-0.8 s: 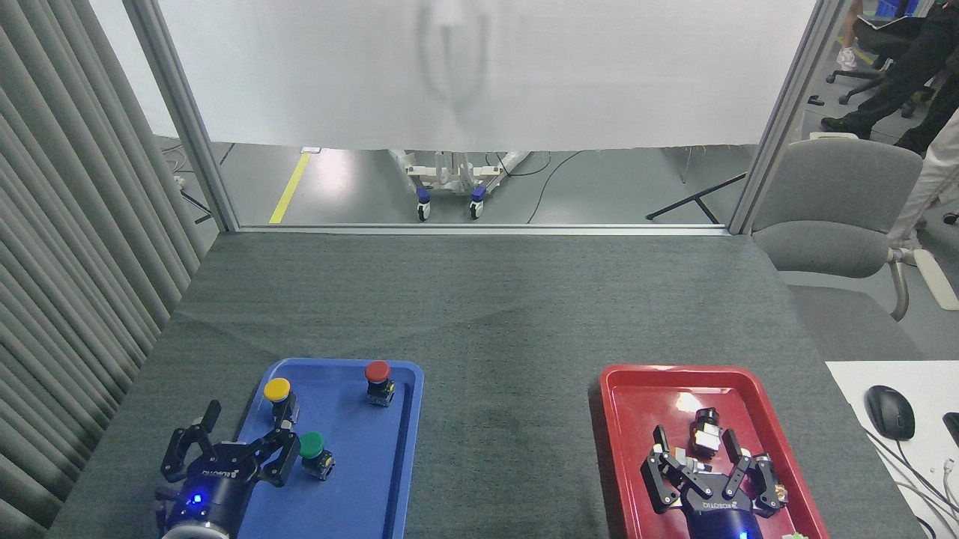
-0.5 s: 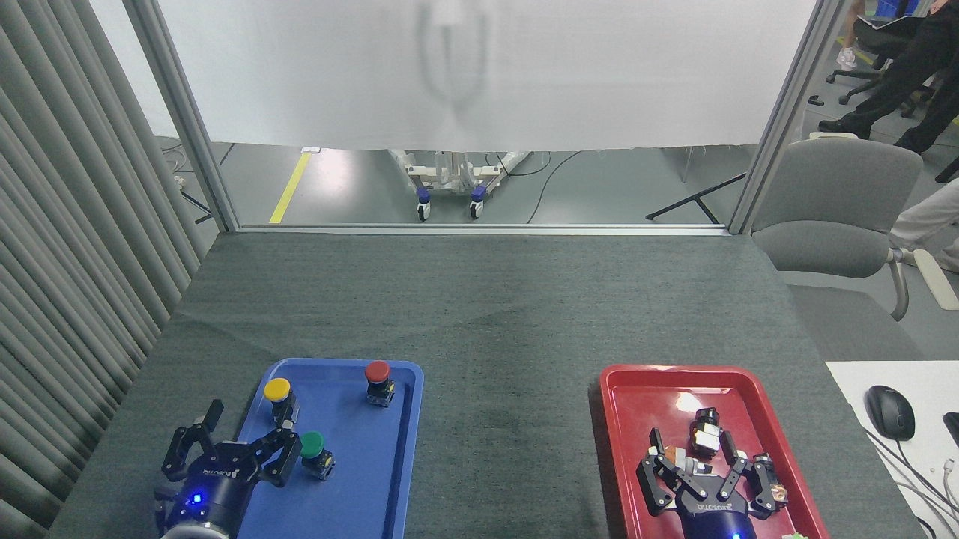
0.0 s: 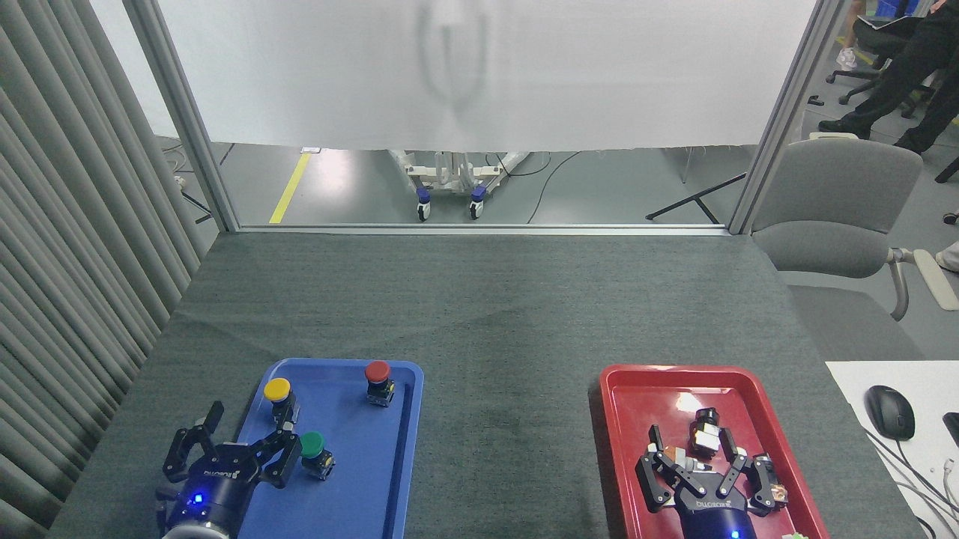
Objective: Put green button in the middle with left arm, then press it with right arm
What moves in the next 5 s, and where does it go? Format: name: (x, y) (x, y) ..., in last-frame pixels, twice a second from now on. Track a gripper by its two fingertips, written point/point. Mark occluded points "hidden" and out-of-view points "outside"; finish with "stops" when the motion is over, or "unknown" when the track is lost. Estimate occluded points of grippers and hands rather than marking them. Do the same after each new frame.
green push button: (316, 455) (316, 455) (316, 455) (316, 455) (316, 455) (317, 454) (333, 436) (408, 418) (509, 425) (514, 440) (514, 444)
robot's left gripper: (220, 399)/(284, 401) (222, 401)/(285, 404) (225, 401)/(288, 404) (264, 420)/(322, 431) (275, 444)/(331, 455) (294, 439)/(336, 448) (322, 445)/(322, 445) (441, 388)/(441, 388) (522, 416)/(523, 417) (499, 419)/(547, 452) (472, 398)/(524, 430)
robot's right gripper: (720, 432)/(655, 430) (718, 431)/(653, 430) (720, 431)/(655, 429) (727, 429)/(661, 427) (721, 430)/(656, 428) (716, 434)/(651, 432) (716, 434)/(651, 432) (718, 435)/(652, 432) (717, 435)/(652, 432) (710, 430)/(646, 429) (680, 427)/(626, 428)

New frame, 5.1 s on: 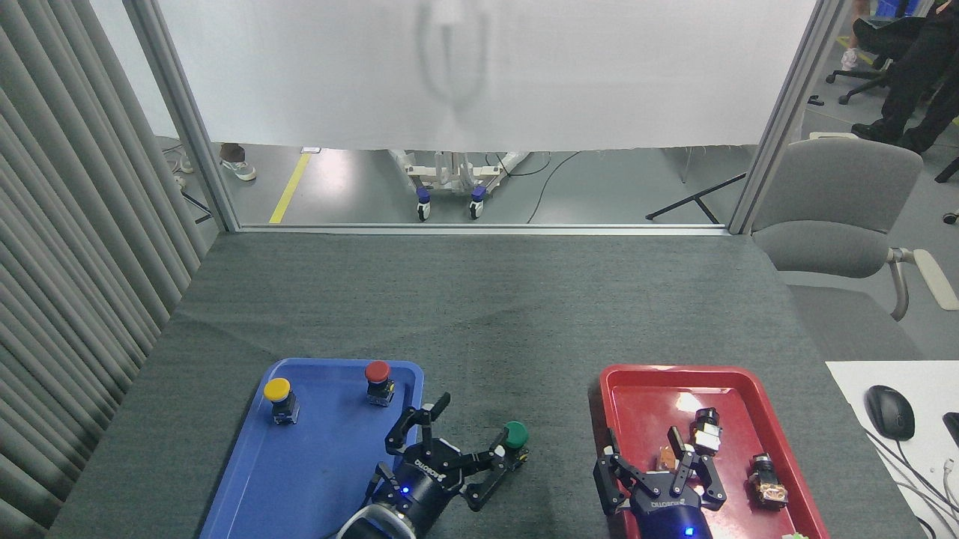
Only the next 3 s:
robot's left gripper: (449, 392)/(503, 422) (322, 409)/(381, 423) (261, 419)/(323, 425) (247, 416)/(309, 419) (241, 416)/(303, 418) (240, 415)/(303, 417) (236, 411)/(298, 413)
robot's right gripper: (663, 427)/(616, 429) (577, 413)/(576, 413) (534, 410)/(534, 410) (521, 429)/(521, 429) (521, 424)/(521, 424) (613, 405)/(551, 410) (700, 434)/(633, 430)

